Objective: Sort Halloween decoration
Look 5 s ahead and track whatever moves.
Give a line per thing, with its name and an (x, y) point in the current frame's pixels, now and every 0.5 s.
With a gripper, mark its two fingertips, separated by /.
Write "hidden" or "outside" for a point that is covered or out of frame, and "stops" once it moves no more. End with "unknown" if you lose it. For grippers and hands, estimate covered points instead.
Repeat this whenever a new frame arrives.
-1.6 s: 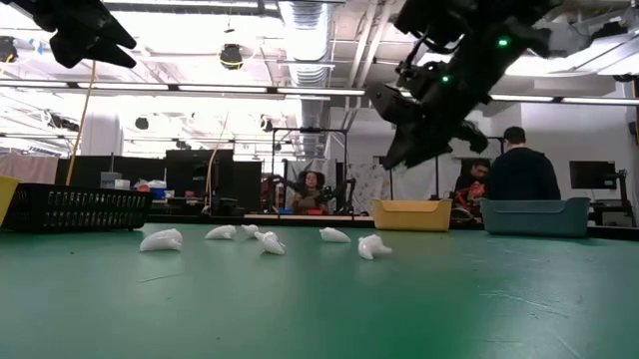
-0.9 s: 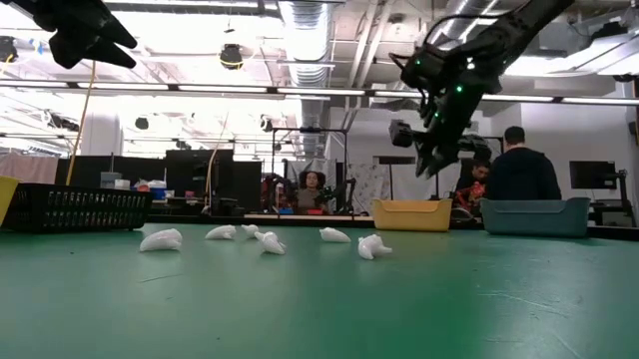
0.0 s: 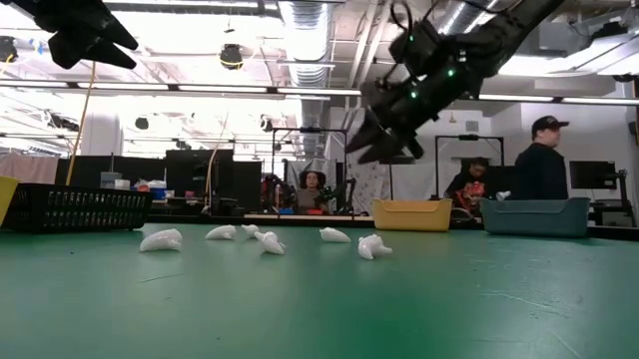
small white ghost figurine: (334, 235) (334, 235) (334, 235) (334, 235) (336, 235) (335, 220) (348, 181) (385, 165) (411, 182) hidden hidden
robot's right gripper: (340, 154)/(350, 163) (329, 122)/(335, 136) (342, 175)/(351, 179) (328, 239)/(338, 238) (335, 247)/(340, 246) (327, 224)/(331, 225) (325, 170)/(330, 173) (370, 169)/(374, 170) (391, 188)/(395, 189) (387, 187)/(398, 190) (332, 151)/(340, 158)

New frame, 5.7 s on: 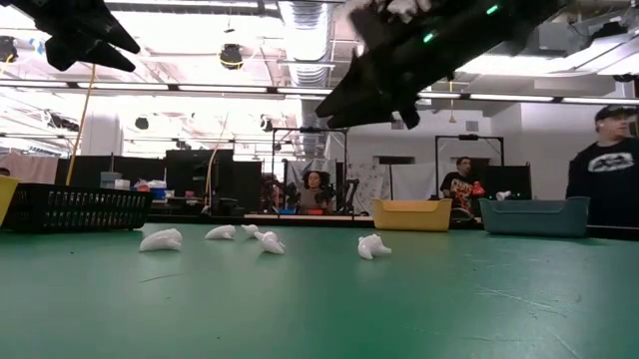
small white ghost figurine: (373, 246) (375, 247) (380, 248) (409, 245) (435, 242) (446, 242) stops
robot's right gripper: (321, 114)/(329, 124) (344, 169)/(353, 181) (387, 294)/(397, 297) (358, 231)/(367, 234) (331, 136)/(340, 141) (428, 166)/(438, 170) (419, 202)/(437, 210) (424, 153)/(445, 163) (430, 186)/(452, 191) (420, 247)/(444, 250) (432, 255)/(444, 256)

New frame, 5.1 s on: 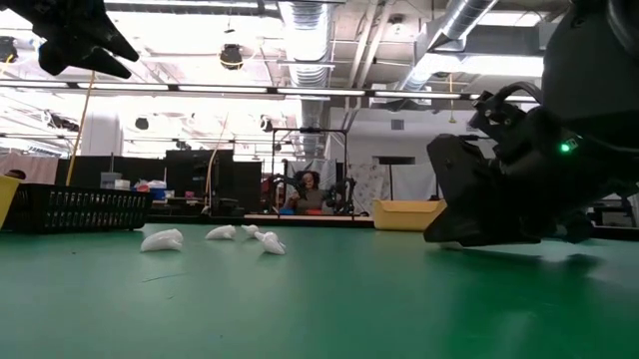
small white ghost figurine: (445, 241) (410, 238) (370, 211) (361, 164) (373, 141) (397, 148) (419, 169) hidden hidden hidden hidden
robot's right gripper: (432, 255)/(443, 256) (398, 225)/(409, 228) (357, 202)/(367, 203) (344, 160)/(353, 161) (345, 143)/(351, 144) (377, 154)/(382, 157) (396, 176)/(401, 179) (390, 176)/(402, 182) (338, 146)/(347, 156) (278, 154)/(293, 163) (241, 195)/(261, 199)

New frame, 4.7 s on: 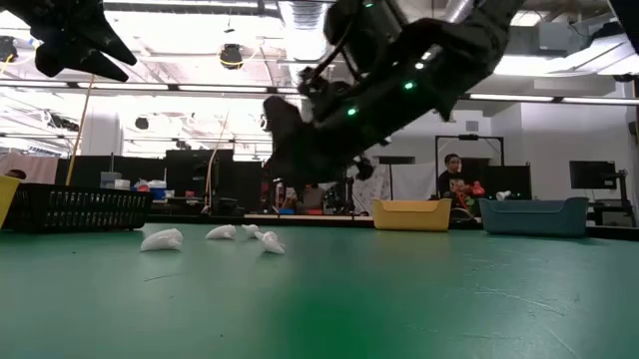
small white ghost figurine: (251, 230) (255, 231) (259, 232) (263, 232) (263, 220) (263, 199) (342, 172) (416, 187) hidden hidden hidden
robot's right gripper: (268, 174)/(286, 180) (249, 214)/(269, 215) (271, 236)/(290, 236) (280, 238)/(286, 238) (276, 232)/(279, 233) (274, 196)/(277, 197) (334, 174)/(336, 174) (400, 188)/(402, 188) (401, 199)/(409, 198) (361, 174)/(371, 177) (332, 58)/(337, 72)

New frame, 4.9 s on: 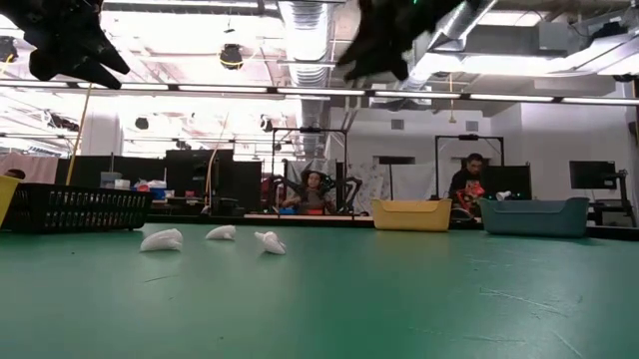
small white ghost figurine: (271, 242) (271, 242) (271, 242) (271, 242) (271, 242) (272, 234) (275, 212) (299, 169) (356, 152) (406, 168) hidden
robot's right gripper: (332, 76)/(337, 87) (329, 75)/(335, 91) (290, 188)/(302, 198) (259, 232)/(275, 235) (293, 264)/(305, 261) (299, 267)/(304, 267) (276, 224)/(281, 226) (285, 164)/(288, 166) (334, 149)/(336, 150) (391, 175)/(393, 176) (400, 194)/(404, 195)

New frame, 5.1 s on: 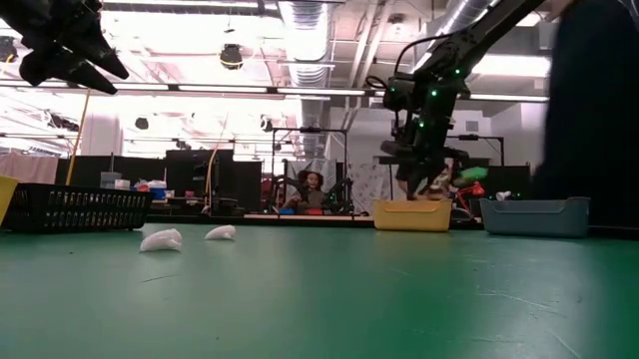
small white ghost figurine: (221, 232) (221, 232) (221, 232) (221, 232) (221, 232) (221, 232) (220, 232) (219, 231) (271, 210) (337, 184) (403, 158)
robot's right gripper: (399, 194)/(405, 194) (381, 182)/(393, 183) (283, 84)/(285, 96) (234, 85)/(234, 101) (216, 186)/(222, 192) (218, 234)/(224, 236) (234, 255)/(238, 254) (232, 249)/(234, 250) (232, 166)/(234, 168) (314, 135)/(316, 135) (384, 162)/(386, 162)

